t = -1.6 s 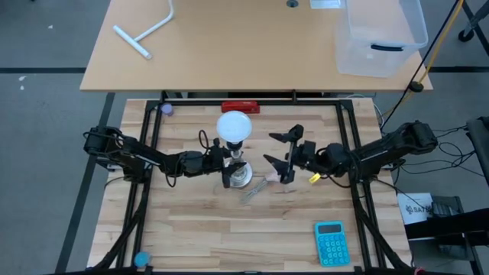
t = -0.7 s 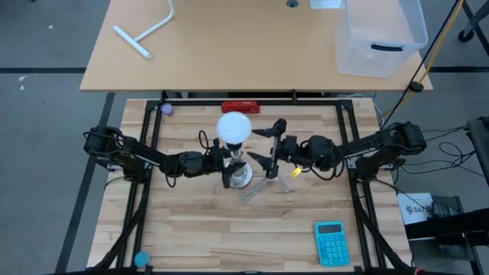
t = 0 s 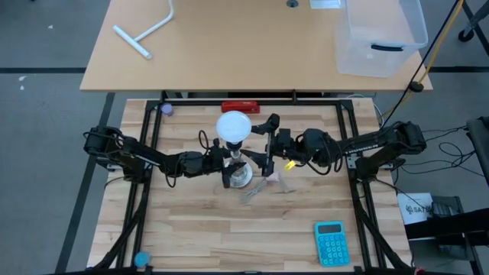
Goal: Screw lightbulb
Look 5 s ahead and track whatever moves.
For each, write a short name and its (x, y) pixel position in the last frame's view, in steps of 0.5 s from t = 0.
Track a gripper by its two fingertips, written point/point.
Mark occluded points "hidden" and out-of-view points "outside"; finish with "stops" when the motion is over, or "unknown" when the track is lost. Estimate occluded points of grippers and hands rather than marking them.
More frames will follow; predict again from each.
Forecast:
robot's right gripper: (240, 148)/(243, 128) (232, 144)/(238, 127) (230, 142)/(236, 124) (231, 139)/(234, 129) (230, 143)/(230, 133) (234, 142)/(232, 133) (235, 150)/(232, 132) (261, 133)/(262, 114) (271, 140)/(274, 123) (256, 154)/(258, 137) (239, 142)/(247, 125)

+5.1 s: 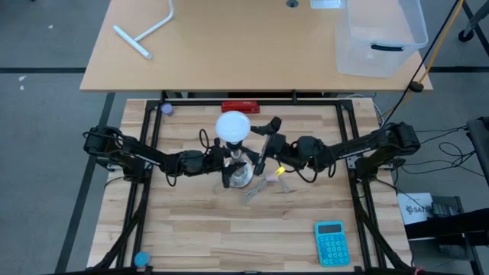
robot's right gripper: (237, 145)/(244, 127) (234, 144)/(241, 126) (229, 143)/(235, 125) (230, 138)/(233, 129) (231, 139)/(231, 130) (231, 141)/(231, 126) (246, 145)/(244, 124) (266, 137)/(267, 116) (257, 148)/(260, 130) (238, 149)/(244, 130) (236, 147)/(242, 129)

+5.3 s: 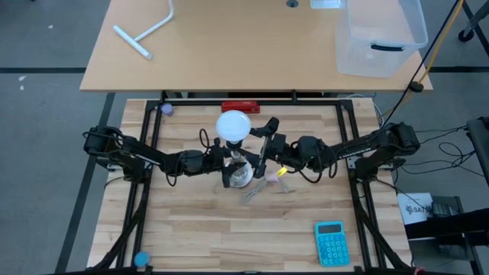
robot's right gripper: (235, 146)/(241, 129) (232, 143)/(238, 126) (231, 139)/(234, 128) (232, 140)/(232, 131) (233, 141)/(231, 132) (232, 144)/(230, 134) (234, 149)/(230, 131) (246, 143)/(243, 125) (257, 172)/(251, 155) (248, 191)/(244, 176) (250, 158)/(252, 148)

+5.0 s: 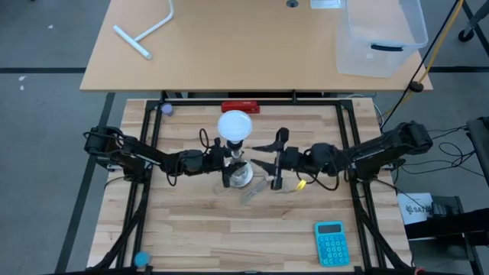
robot's right gripper: (250, 158)/(252, 148) (239, 151)/(245, 134) (236, 143)/(241, 126) (237, 141)/(238, 126) (228, 143)/(229, 128) (229, 141)/(228, 132) (235, 144)/(232, 134) (239, 151)/(232, 134) (250, 134)/(247, 115) (252, 127)/(255, 110) (251, 142)/(254, 125)

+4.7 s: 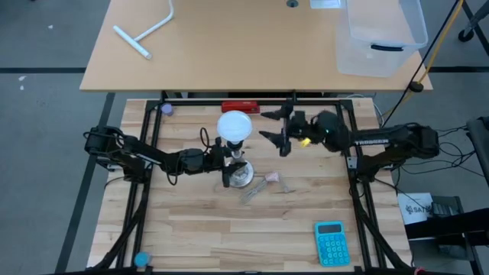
robot's right gripper: (258, 131)/(260, 115) (242, 144)/(248, 126) (225, 145)/(232, 128) (227, 141)/(230, 133) (227, 146)/(228, 137) (233, 145)/(231, 137) (234, 149)/(230, 138) (241, 151)/(233, 130) (244, 148)/(241, 128) (248, 151)/(249, 132) (233, 147)/(240, 129)

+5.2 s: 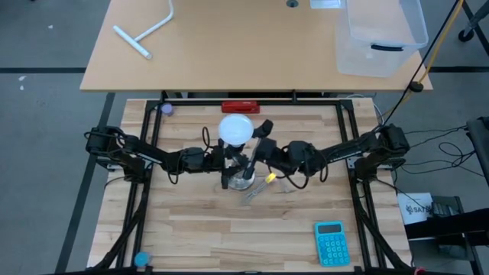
robot's right gripper: (227, 148)/(235, 129) (227, 145)/(231, 136) (231, 145)/(232, 136) (233, 144)/(232, 135) (233, 145)/(230, 133) (237, 148)/(233, 127) (254, 145)/(252, 125) (252, 157)/(255, 138) (245, 157)/(249, 137) (232, 151)/(238, 131) (230, 144)/(233, 133)

